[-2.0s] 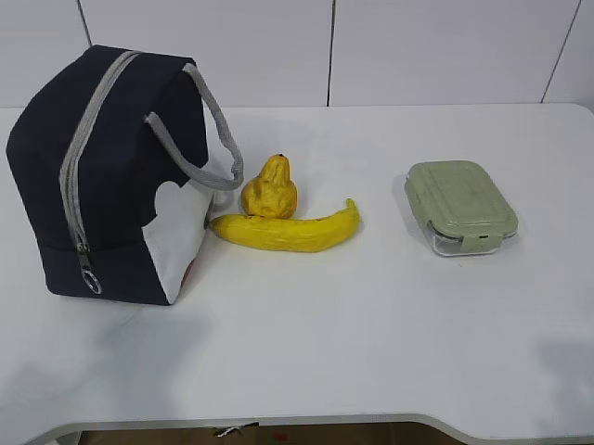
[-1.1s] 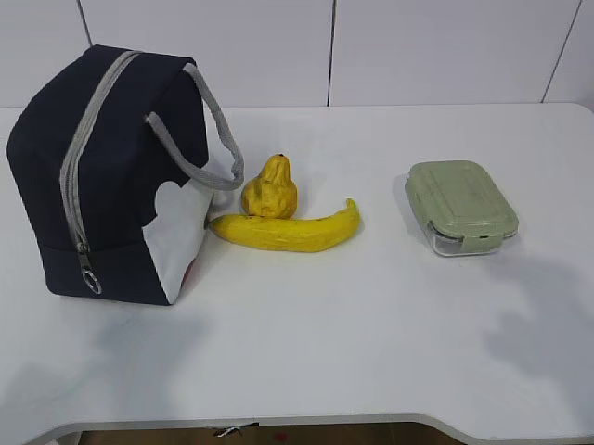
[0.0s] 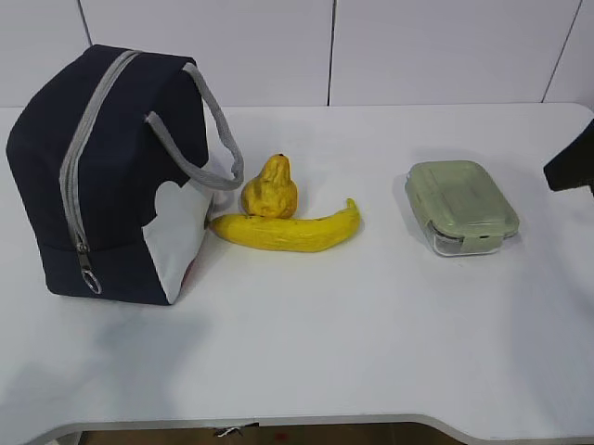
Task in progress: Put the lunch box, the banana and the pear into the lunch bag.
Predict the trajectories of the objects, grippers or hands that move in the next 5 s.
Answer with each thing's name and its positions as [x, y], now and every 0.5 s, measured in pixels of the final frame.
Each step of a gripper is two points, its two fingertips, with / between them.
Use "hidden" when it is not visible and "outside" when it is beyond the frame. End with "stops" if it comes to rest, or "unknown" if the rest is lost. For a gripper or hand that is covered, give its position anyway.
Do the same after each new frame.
green-lidded lunch box: [461, 207] [461, 207] [461, 207] [461, 207] [461, 207] [461, 207] [461, 207] [454, 208] [444, 209] stops
robot's right gripper: [547, 187]/[587, 191] [530, 141]/[555, 158] [529, 144]/[555, 160] [514, 149]/[538, 165] [507, 154]/[529, 168] [488, 188]/[507, 202] [482, 182]/[500, 196] [459, 193]/[476, 207] [458, 192]/[472, 205] stops

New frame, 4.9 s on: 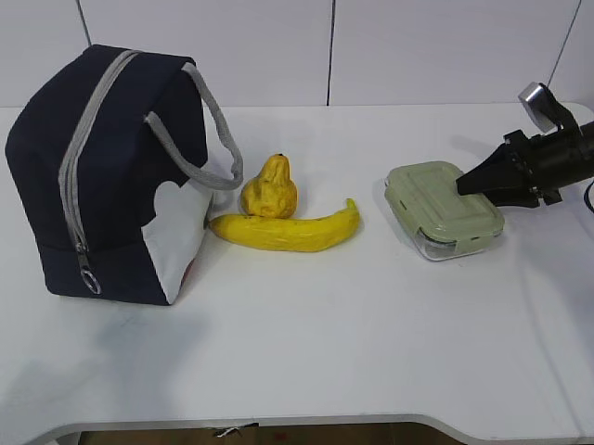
green-lidded lunch box: [444, 210] [444, 210] [445, 206] [428, 207] [424, 192] [421, 149] [372, 100] [322, 78] [274, 61] [226, 44] [189, 42]
robot's left gripper: outside outside outside outside outside outside outside outside outside outside outside/[31, 65]
robot's right gripper: [458, 192]/[470, 203] [459, 192]/[470, 203] [459, 187]/[471, 199] [447, 186]/[459, 198] [438, 178]/[450, 190] [443, 133]/[456, 148] [394, 76]/[406, 96] [342, 13]/[354, 38] outside/[321, 26] [257, 2]/[272, 31] outside/[231, 7]

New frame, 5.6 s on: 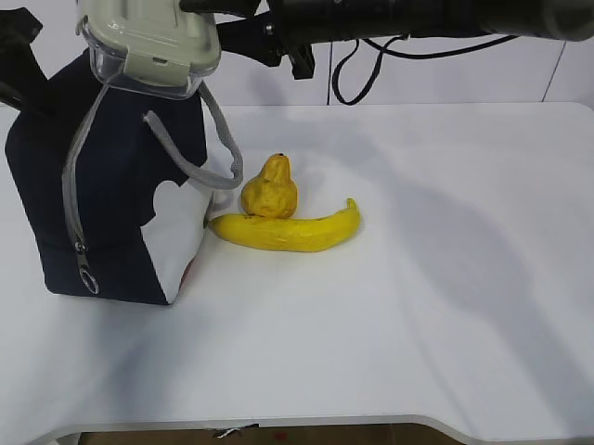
navy lunch bag: [115, 176] [102, 130] [129, 146] [152, 161] [155, 162] [157, 163] [155, 163] [135, 161] [128, 161] [123, 161] [121, 162]
green-lidded lunch box: [148, 39] [157, 61] [176, 90] [192, 119] [186, 146] [179, 173] [168, 185] [147, 189] [137, 192] [130, 194] hidden
robot's left gripper: [51, 112]/[57, 110] [67, 18]/[69, 17] [113, 33]/[115, 32] [165, 65]/[167, 64] [171, 70]/[172, 69] [171, 70]/[172, 69] [165, 75]/[166, 74] [123, 77]/[124, 76] [103, 77]/[104, 76] [98, 80]/[100, 80] [92, 83]/[94, 83]
robot's right gripper: [185, 2]/[203, 33] [190, 48]/[208, 74] [204, 82]/[222, 104] [205, 89]/[223, 108] [208, 109]/[225, 126] [199, 105]/[222, 128] [208, 92]/[228, 120] [264, 103]/[287, 119] [334, 168]/[354, 154] [318, 187]/[327, 158] [302, 210]/[303, 181]

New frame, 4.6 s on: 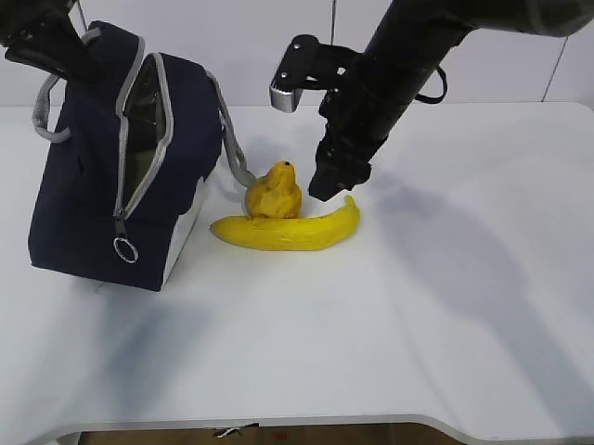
yellow banana: [288, 231] [288, 231] [288, 231] [288, 231] [289, 231] [290, 230] [290, 205] [292, 179] [327, 124] [362, 69] [329, 60]
robot's left gripper: [97, 81]/[98, 80] [92, 83]/[93, 83] [91, 84]/[93, 83] [91, 84]/[93, 83] [91, 84]/[93, 83] [91, 84]/[93, 84] [91, 84]/[93, 84] [91, 84]/[93, 84] [95, 82]/[96, 82] [98, 79]/[99, 79] [120, 63]/[121, 62]
robot's right gripper: [318, 193]/[325, 164] [302, 212]/[303, 182] [316, 234]/[313, 205] [316, 241]/[314, 212] [318, 253]/[315, 224] [315, 255]/[313, 226] [324, 268]/[321, 251] [308, 207]/[308, 190] [299, 81]/[313, 67] [374, 70]/[389, 53] [264, 50]/[286, 49]

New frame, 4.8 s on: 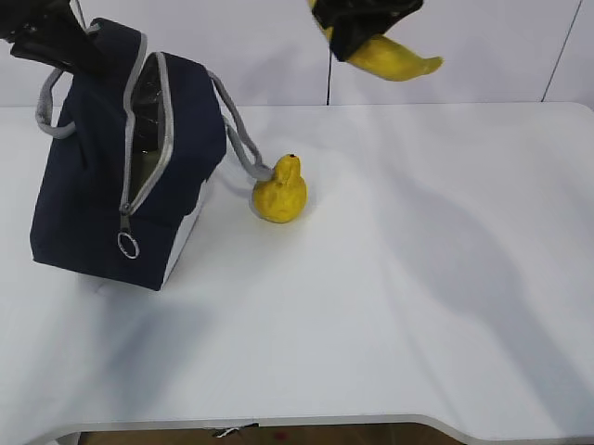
navy lunch bag: [124, 159] [133, 156] [135, 153] [135, 149] [142, 148] [144, 147] [142, 146] [138, 146] [128, 147] [124, 148] [122, 148]
green-lidded lunch box: [131, 192] [140, 189] hidden hidden [142, 182] hidden hidden hidden hidden hidden hidden
yellow banana: [368, 42] [272, 87] [200, 110] [184, 89] [178, 70] [166, 75] [152, 105] [140, 145] [129, 151] hidden hidden
robot's left gripper: [106, 74]/[107, 73] [123, 60]/[125, 59] [125, 57]/[127, 57] [125, 56]/[126, 56] [124, 54]/[125, 53] [122, 52]/[123, 52] [120, 57]/[121, 56] [111, 63]/[112, 62] [81, 67]/[82, 66] [76, 71]/[78, 70] [75, 71]/[77, 71]
robot's right gripper: [338, 56]/[358, 45] [204, 60]/[226, 66] [174, 111]/[194, 121] [150, 59]/[169, 75] [156, 27]/[174, 48] [145, 36]/[163, 55] [143, 60]/[163, 81] [146, 43]/[178, 75] [196, 29]/[231, 38] [234, 76]/[272, 67] [268, 145]/[302, 131]

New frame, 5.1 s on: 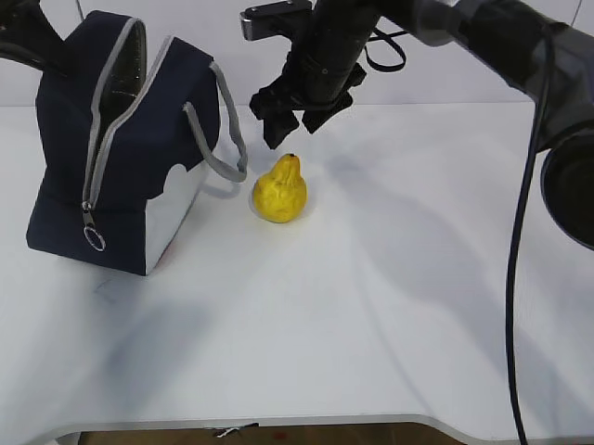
yellow pear: [279, 192] [279, 192] [279, 192] [279, 192] [279, 192] [278, 191] [277, 190] [276, 186] [284, 121] [214, 38] [158, 38]
robot's left gripper: [75, 71]/[77, 71] [75, 72]/[76, 71] [75, 72]/[76, 71] [75, 72]/[76, 71] [75, 72]/[76, 71] [75, 72]/[76, 71] [75, 72]/[76, 71] [75, 72]/[76, 71] [73, 73]/[75, 72] [74, 72]/[76, 71] [85, 63]/[87, 62]
robot's right gripper: [270, 145]/[304, 130] [265, 155]/[300, 142] [276, 167]/[309, 155] [268, 168]/[302, 158] [266, 175]/[300, 166] [266, 170]/[294, 164] [272, 169]/[289, 165] [274, 169]/[287, 166] [278, 114]/[291, 110] outside [176, 1]/[191, 6]

